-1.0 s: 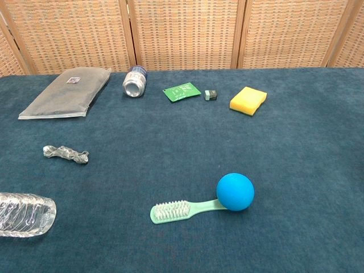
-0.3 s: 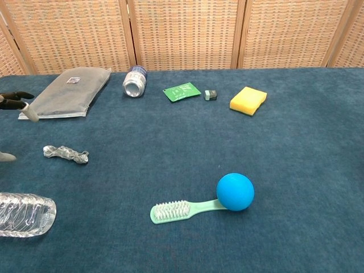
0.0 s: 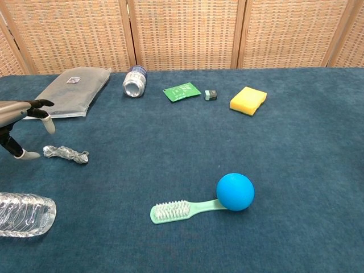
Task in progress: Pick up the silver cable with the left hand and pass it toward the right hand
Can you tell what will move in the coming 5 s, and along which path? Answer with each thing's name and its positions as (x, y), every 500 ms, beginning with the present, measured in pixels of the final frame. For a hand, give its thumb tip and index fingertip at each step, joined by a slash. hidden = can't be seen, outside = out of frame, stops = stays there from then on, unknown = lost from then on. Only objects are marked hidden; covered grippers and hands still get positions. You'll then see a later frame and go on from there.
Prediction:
silver-gray twisted putty strip: (66, 154) (66, 154) (67, 153) (64, 152) (66, 149) (71, 143) (92, 114) (169, 69) (221, 73) (233, 75) (235, 73)
left robot hand: (39, 156)/(53, 133) (56, 158)/(62, 144) (59, 154)/(63, 145) (56, 154)/(56, 148) (59, 152)/(59, 146) (64, 146)/(64, 139) (91, 122)/(87, 115) (170, 86)/(166, 76) (220, 90)/(214, 82) (231, 91)/(223, 84) (230, 88)/(224, 82)
right robot hand: outside outside outside outside outside outside outside (336, 85)/(300, 28) (289, 68)/(259, 23) (260, 71)/(240, 42) (251, 69)/(241, 52)

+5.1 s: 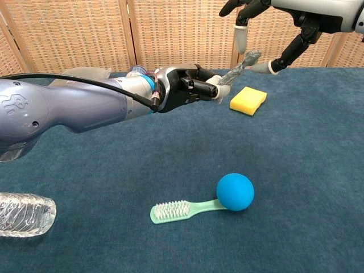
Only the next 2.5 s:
silver-gray twisted putty strip: (235, 73) (238, 71) (239, 69) (239, 65) (224, 61) (205, 61)
left robot hand: (230, 88)/(224, 82) (231, 86)/(226, 81) (231, 85)/(227, 80) (227, 83)/(223, 77) (206, 79)/(202, 73) (184, 76)/(180, 70)
right robot hand: (250, 68)/(241, 53) (248, 68)/(240, 56) (247, 64)/(241, 58) (252, 52)/(247, 53) (265, 33)/(260, 38) (278, 22)/(272, 28)

